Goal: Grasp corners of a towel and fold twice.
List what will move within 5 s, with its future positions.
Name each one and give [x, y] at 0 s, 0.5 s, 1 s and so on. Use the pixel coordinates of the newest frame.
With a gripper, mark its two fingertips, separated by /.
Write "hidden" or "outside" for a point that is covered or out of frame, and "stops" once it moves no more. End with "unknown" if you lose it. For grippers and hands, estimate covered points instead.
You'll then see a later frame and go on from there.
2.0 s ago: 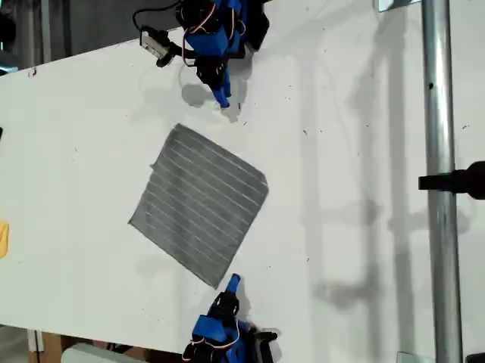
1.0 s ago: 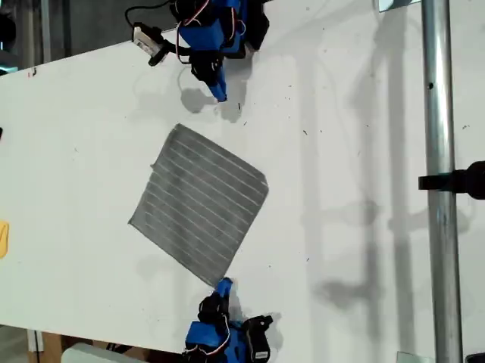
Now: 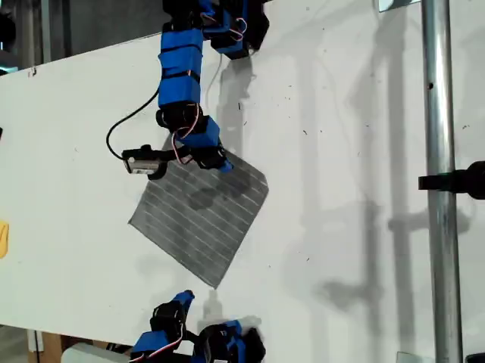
gray striped towel: [199, 203] [199, 203] [199, 203] [198, 203] [198, 203] [198, 202] [198, 202] [199, 202] [210, 198] [211, 194] [197, 188]
robot's left gripper: [189, 287]/[189, 287] [190, 288]/[190, 288] [192, 289]/[192, 289] [193, 291]/[193, 291] [199, 279]/[195, 295] [211, 278]/[209, 295] [214, 277]/[214, 290] [214, 272]/[213, 273] [226, 259]/[226, 259] [200, 244]/[200, 245] [157, 231]/[157, 231]
robot's right gripper: [224, 163]/[224, 163] [238, 175]/[244, 189] [249, 167]/[257, 181] [249, 168]/[249, 168] [249, 168]/[249, 168] [250, 168]/[250, 168] [251, 168]/[251, 168] [251, 168]/[251, 168] [254, 163]/[255, 164] [227, 141]/[227, 142] [182, 127]/[182, 127]

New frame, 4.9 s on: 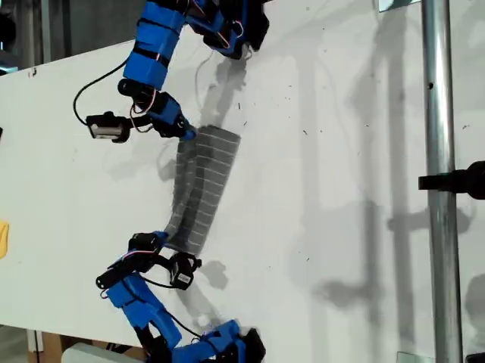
gray striped towel: [201, 189] [186, 187] [194, 189] [197, 188] [198, 188] [203, 193] [213, 202] stops
robot's left gripper: [167, 231]/[167, 231] [150, 233]/[150, 234] [172, 231]/[172, 232] [188, 234]/[187, 235] [184, 243]/[183, 251] [184, 266]/[183, 273] [190, 268]/[189, 275] [183, 259]/[181, 274] [187, 260]/[185, 274] [190, 262]/[188, 276] [191, 262]/[189, 276]
robot's right gripper: [189, 129]/[189, 129] [174, 129]/[174, 129] [207, 133]/[207, 133] [217, 132]/[217, 134] [208, 115]/[209, 132] [201, 91]/[197, 109] [203, 92]/[199, 109] [212, 116]/[210, 132] [236, 152]/[238, 168] [249, 165]/[253, 182] [254, 174]/[257, 186]

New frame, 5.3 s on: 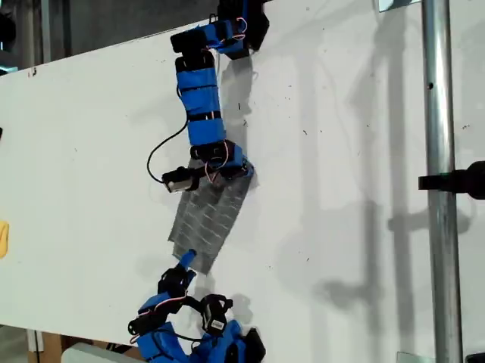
gray striped towel: [210, 200] [199, 194] [198, 196] [200, 197] [201, 197] [202, 197] [202, 197] [202, 200] [203, 203] [207, 188] [211, 173]
robot's left gripper: [191, 263]/[189, 277] [190, 263]/[189, 277] [192, 266]/[190, 280] [192, 266]/[190, 280] [191, 271]/[190, 285] [207, 276]/[208, 280] [221, 273]/[221, 276] [223, 273]/[223, 276] [223, 273]/[223, 276] [223, 273]/[223, 277] [224, 276]/[226, 279]
robot's right gripper: [244, 165]/[244, 165] [185, 140]/[185, 140] [207, 135]/[207, 135] [217, 129]/[218, 136] [202, 113]/[203, 131] [224, 78]/[219, 98] [225, 85]/[217, 108] [212, 116]/[205, 138] [205, 135]/[204, 136] [197, 118]/[197, 118] [169, 149]/[164, 160]

